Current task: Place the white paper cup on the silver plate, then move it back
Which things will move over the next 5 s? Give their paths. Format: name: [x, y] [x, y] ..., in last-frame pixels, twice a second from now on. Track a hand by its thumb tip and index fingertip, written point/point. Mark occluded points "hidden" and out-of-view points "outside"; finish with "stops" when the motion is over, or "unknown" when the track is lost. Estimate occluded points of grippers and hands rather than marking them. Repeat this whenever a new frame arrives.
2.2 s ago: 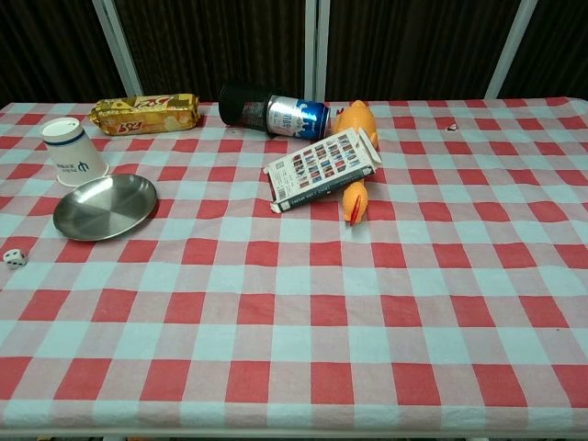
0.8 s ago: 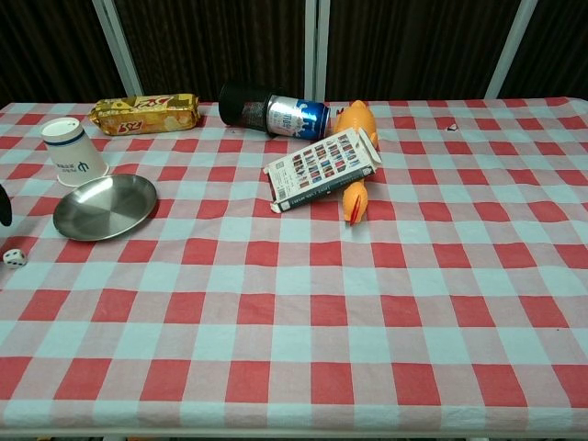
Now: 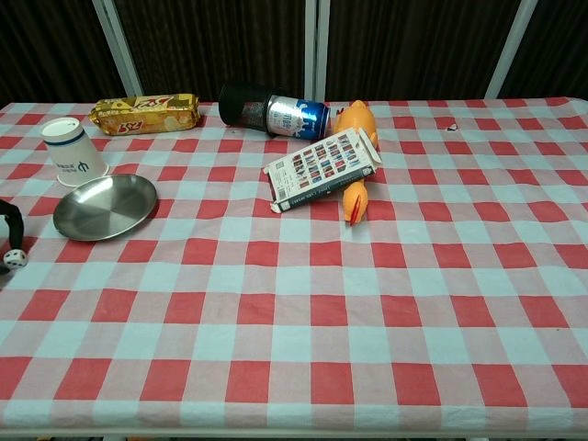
white die with black dots: [15, 259] [25, 250] [85, 202] [109, 209] [109, 209] [109, 209] [109, 209] [109, 209] [109, 209] hidden hidden
white paper cup: [74, 152] [74, 152] [74, 152] [74, 152] [74, 152] [74, 152] [74, 152] [77, 146] [90, 150] [100, 181] [104, 190]
black five-fingered robot hand: [7, 269]/[16, 248] [26, 257]/[30, 240] [86, 210]/[91, 190] [87, 203]/[102, 168] [24, 162]/[25, 124] [65, 144]/[54, 121] [73, 155]/[65, 121] [79, 147]/[70, 114] [89, 154]/[85, 115] [97, 186]/[101, 145] [103, 194]/[104, 154]

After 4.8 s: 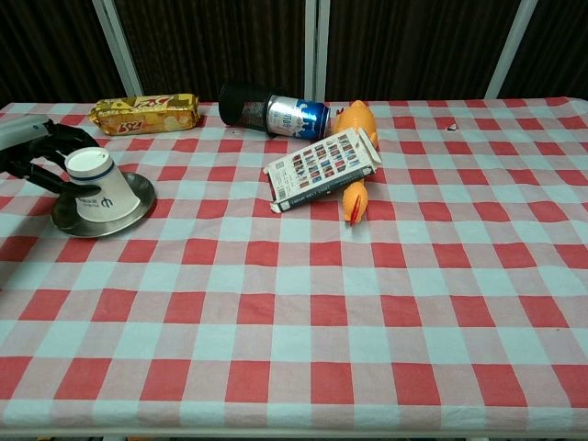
white paper cup: [100, 186] [112, 198] [97, 179] [96, 181] [110, 192] [110, 192] [92, 175] [107, 182] [122, 195] [106, 183] [107, 181]
silver plate: [103, 205] [111, 209] [104, 207] [108, 208] [110, 208] [109, 208] [101, 205] [116, 211] [122, 207] [107, 203] [116, 209]
black five-fingered robot hand: [99, 190]/[100, 151] [109, 202]/[112, 160] [97, 183]/[94, 145] [96, 186]/[95, 146] [109, 198]/[111, 155] [108, 198]/[110, 156] [93, 179]/[89, 141] [107, 187]/[105, 146] [119, 200]/[122, 157] [105, 187]/[102, 148] [107, 186]/[104, 146]

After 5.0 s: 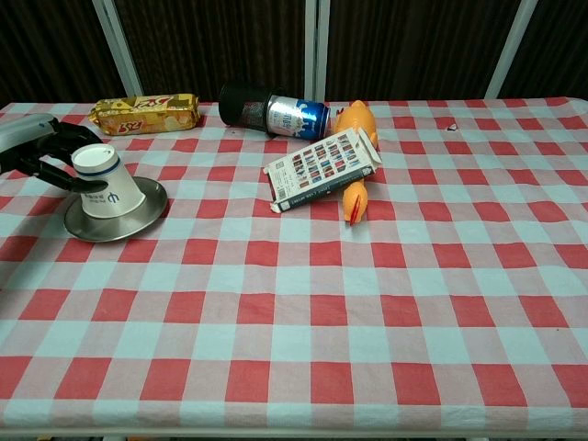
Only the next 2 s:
white paper cup: [107, 181] [109, 180] [85, 153] [73, 159] [73, 159]
silver plate: [116, 209] [125, 221] stops
black five-fingered robot hand: [107, 186]/[104, 146] [108, 184]/[106, 143] [81, 154]/[74, 115] [54, 150]/[48, 110] outside

